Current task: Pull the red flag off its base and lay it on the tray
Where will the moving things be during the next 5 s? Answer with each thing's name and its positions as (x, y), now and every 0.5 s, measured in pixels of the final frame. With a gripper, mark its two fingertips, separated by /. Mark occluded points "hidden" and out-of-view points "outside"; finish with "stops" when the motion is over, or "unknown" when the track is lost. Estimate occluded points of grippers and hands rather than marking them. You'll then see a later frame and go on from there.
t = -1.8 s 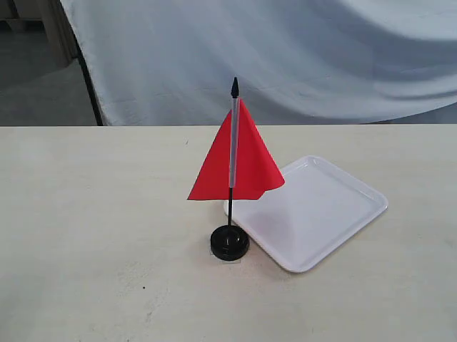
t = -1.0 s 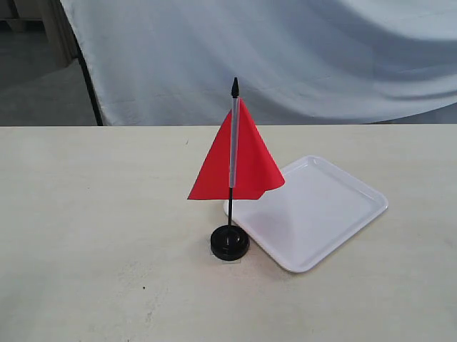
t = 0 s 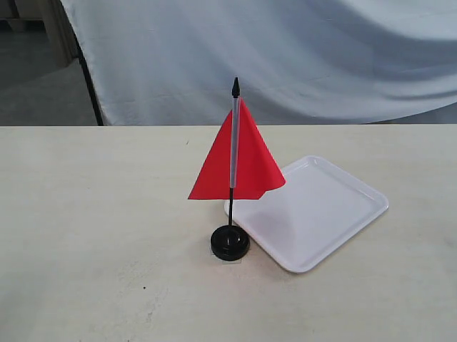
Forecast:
red flag on a black pole: (236, 161) (236, 161) (236, 161) (236, 161) (233, 159) (225, 154) (217, 149) (258, 138) (284, 178) (289, 193) (285, 193)
robot's right gripper: outside outside (297, 194)/(297, 194) (262, 205)/(307, 179) (216, 184)/(260, 148) (198, 187)/(227, 161) (210, 172)/(212, 170) (280, 97)/(281, 95) (308, 162)/(308, 160) (320, 172)/(320, 170) (316, 201)/(318, 166)

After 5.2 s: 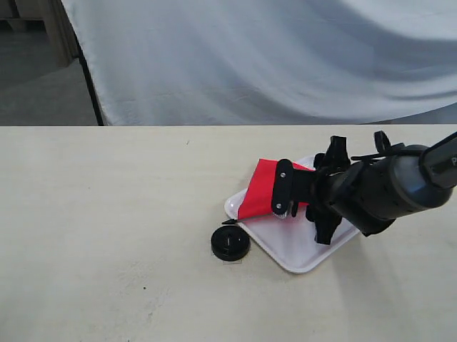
robot's right gripper: (318, 202)/(322, 167) (323, 168)/(327, 139) (297, 157)/(298, 155) (323, 102)/(323, 102) (276, 162)/(276, 162) outside outside outside outside outside outside

